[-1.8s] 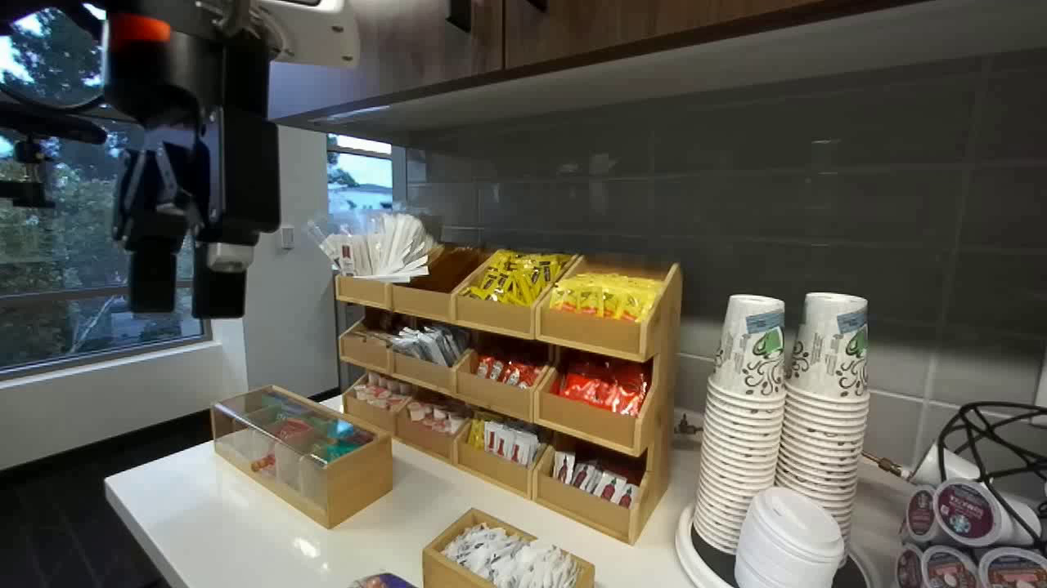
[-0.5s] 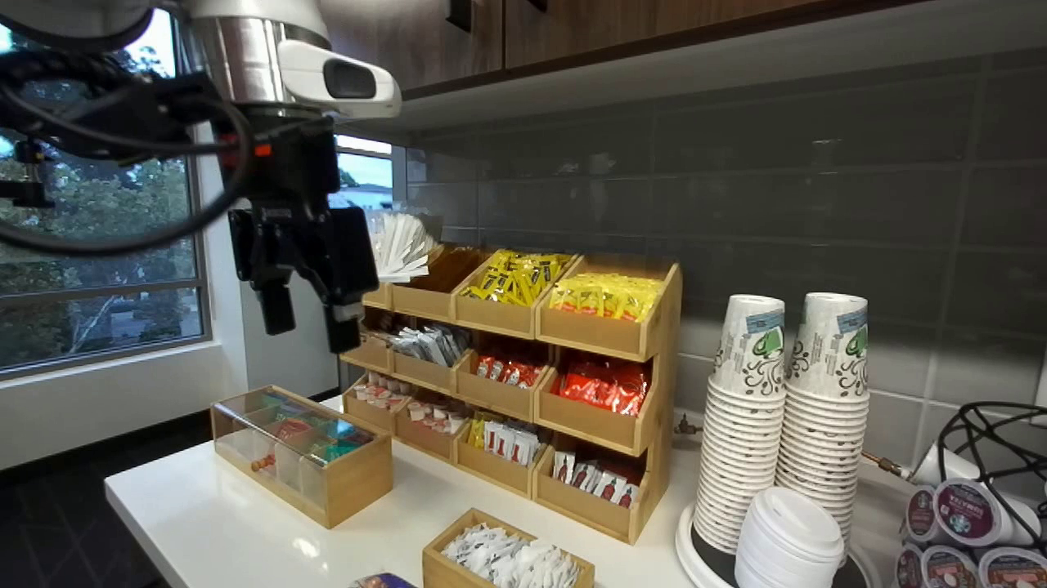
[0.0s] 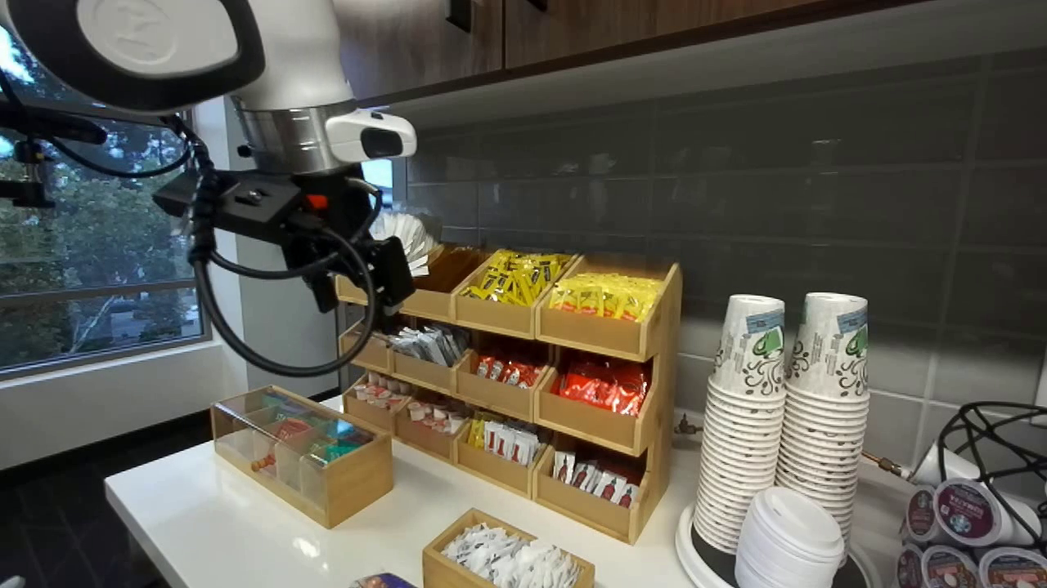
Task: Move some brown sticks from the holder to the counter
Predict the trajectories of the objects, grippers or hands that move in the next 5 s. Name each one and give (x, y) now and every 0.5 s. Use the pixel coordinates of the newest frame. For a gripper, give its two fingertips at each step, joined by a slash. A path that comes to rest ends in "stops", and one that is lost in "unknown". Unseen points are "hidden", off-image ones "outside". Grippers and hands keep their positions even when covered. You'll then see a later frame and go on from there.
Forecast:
gripper: (392, 331)/(333, 312) (390, 331)/(333, 314) (402, 318)/(345, 304) (422, 295)/(366, 290) (435, 277)/(381, 275) (456, 273)/(404, 271) (470, 272)/(420, 270) (483, 267)/(435, 264) (477, 267)/(440, 263) (465, 272)/(447, 270) (464, 281)/(439, 277)

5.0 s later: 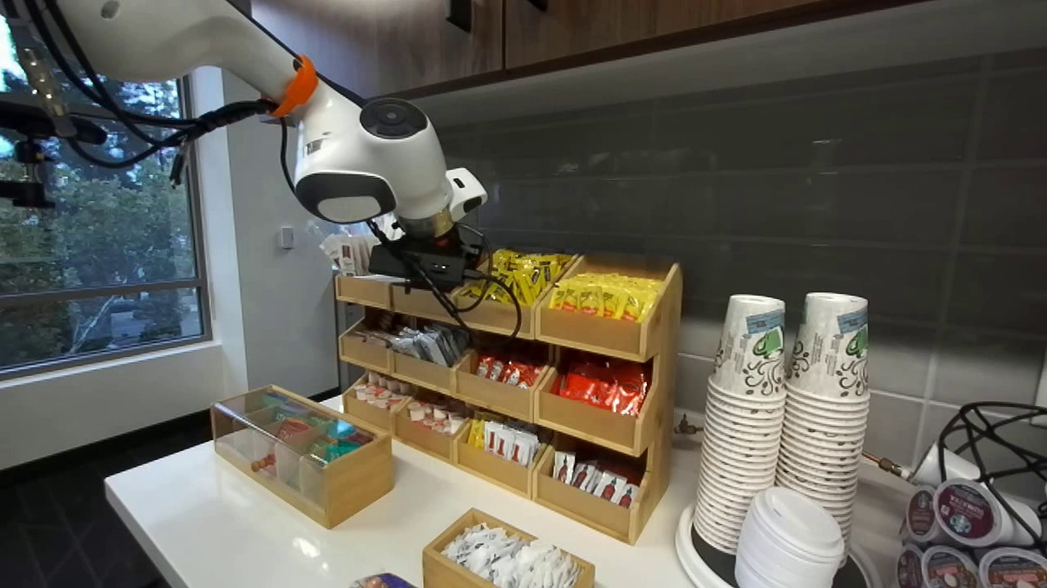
brown sticks: hidden hidden hidden hidden hidden hidden (458, 263) (452, 264) (439, 268) (425, 277) (411, 332)
gripper: (464, 281)/(439, 277) (463, 282)/(439, 279) (461, 280)/(444, 278) (455, 280)/(452, 279) (456, 275)/(453, 275) (458, 270)/(455, 270) (464, 252)/(461, 252) (459, 259)/(457, 259) (452, 269)/(449, 269) (433, 280)/(430, 279) (428, 331)/(426, 330)

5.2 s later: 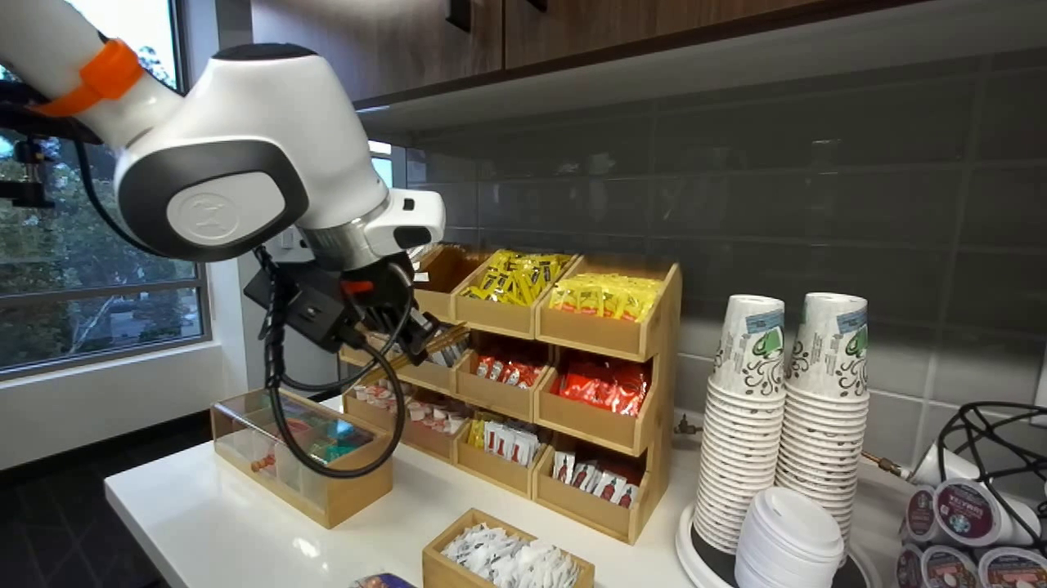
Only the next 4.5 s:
brown sticks: (406, 358) (388, 422) (373, 483) (368, 519) (360, 546) (359, 557) stops
gripper: (421, 359)/(418, 357) (394, 421)/(391, 419) (377, 479)/(374, 477) (372, 524)/(369, 521) (361, 549)/(358, 547) (373, 563)/(347, 542) (393, 537)/(346, 503) (407, 480)/(360, 451) (418, 452)/(369, 430) (423, 444)/(373, 423)

